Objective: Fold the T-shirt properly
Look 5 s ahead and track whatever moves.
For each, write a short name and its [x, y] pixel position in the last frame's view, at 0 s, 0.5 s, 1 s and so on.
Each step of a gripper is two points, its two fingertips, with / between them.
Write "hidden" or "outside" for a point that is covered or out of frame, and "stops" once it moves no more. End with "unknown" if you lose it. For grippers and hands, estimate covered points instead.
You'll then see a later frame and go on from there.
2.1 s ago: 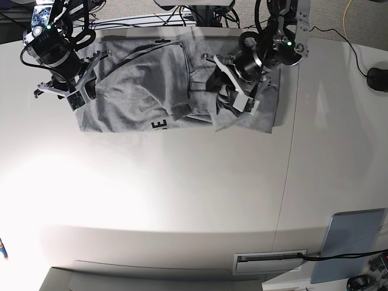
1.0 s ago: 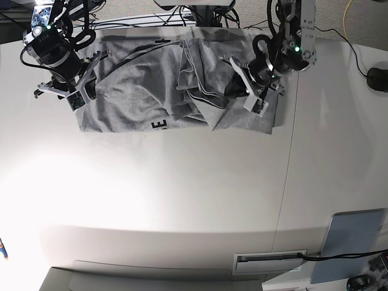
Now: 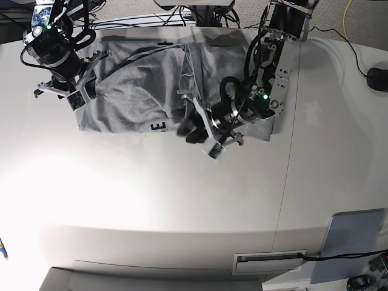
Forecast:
gray printed T-shirt: [180, 88] [180, 88] [180, 88] [180, 88] [180, 88] [180, 88] [180, 88] [180, 88] [180, 88] [179, 88] [159, 91]
robot's left gripper: [189, 142]/[180, 135] [214, 139]/[213, 139] [200, 108]/[199, 108] [182, 110]/[181, 109] [213, 128]/[202, 120] [218, 122]/[208, 114] [218, 122]/[208, 115] [219, 122]/[208, 114] [220, 122]/[209, 114] [224, 121]/[213, 114] [240, 109]/[230, 102]
robot's right gripper: [95, 91]/[87, 95] [88, 92]/[81, 96] [89, 92]/[81, 96] [86, 87]/[76, 92] [69, 90]/[53, 93] [78, 90]/[61, 90] [83, 89]/[69, 86] [105, 89]/[92, 87] [114, 96]/[102, 93] [107, 91]/[105, 91] [71, 99]/[69, 99]

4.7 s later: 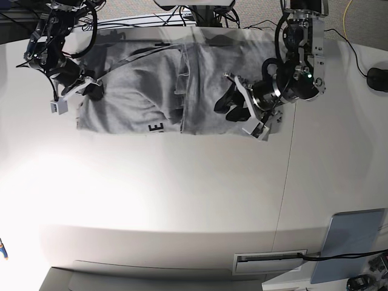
gray printed T-shirt: [179, 89] [145, 93] [167, 91] [179, 91] [183, 91] [188, 91] stops
robot's left gripper: [229, 119]/[219, 112] [247, 109]/[236, 103] [245, 100]/[235, 94] [245, 100]/[235, 94] [245, 100]/[235, 94] [245, 100]/[235, 94] [264, 105]/[253, 100] [227, 124]/[216, 115] [198, 118]/[185, 105] [192, 104]/[191, 103] [225, 69]/[224, 68]
robot's right gripper: [102, 94]/[100, 93] [66, 107]/[64, 107] [136, 113]/[133, 114] [210, 117]/[207, 118] [218, 109]/[215, 110] [240, 106]/[227, 114] [215, 122]/[202, 130] [96, 115]/[82, 117] [77, 96]/[63, 97] [77, 96]/[63, 97] [80, 100]/[66, 102]

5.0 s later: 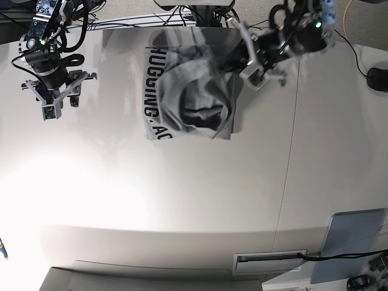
gray printed T-shirt: [191, 92] [196, 88] [201, 85] [202, 84] [214, 80] [222, 77] [222, 77] [222, 77] [231, 83] [237, 87] [236, 86]
robot's left gripper: [225, 69]/[224, 68] [259, 52]/[253, 46] [254, 56]/[242, 46] [246, 55]/[235, 45] [281, 61]/[279, 60] [308, 76]/[294, 69] [274, 125]/[260, 119] [254, 129]/[241, 124] [268, 136]/[267, 136] [302, 144]/[289, 142] [256, 89]/[255, 89]

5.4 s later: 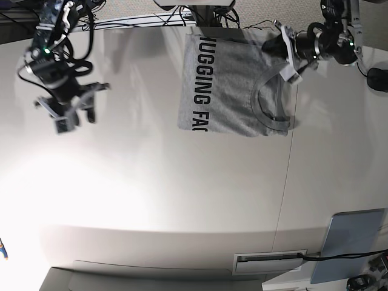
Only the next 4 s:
gray printed T-shirt: [235, 86] [233, 97] [229, 109] [224, 119] [221, 128] stops
robot's left gripper: [265, 50]/[265, 49] [264, 54]/[264, 54] [280, 109]/[280, 109] [268, 146]/[268, 146] [279, 142]/[279, 142] [311, 103]/[310, 103] [311, 18]/[310, 18] outside outside
robot's right gripper: [99, 116]/[86, 119] [150, 134]/[140, 139] [161, 136]/[156, 139] [154, 128]/[148, 130] [111, 120]/[105, 121] [89, 72]/[83, 73] [94, 5]/[89, 6] outside [108, 4]/[104, 4]

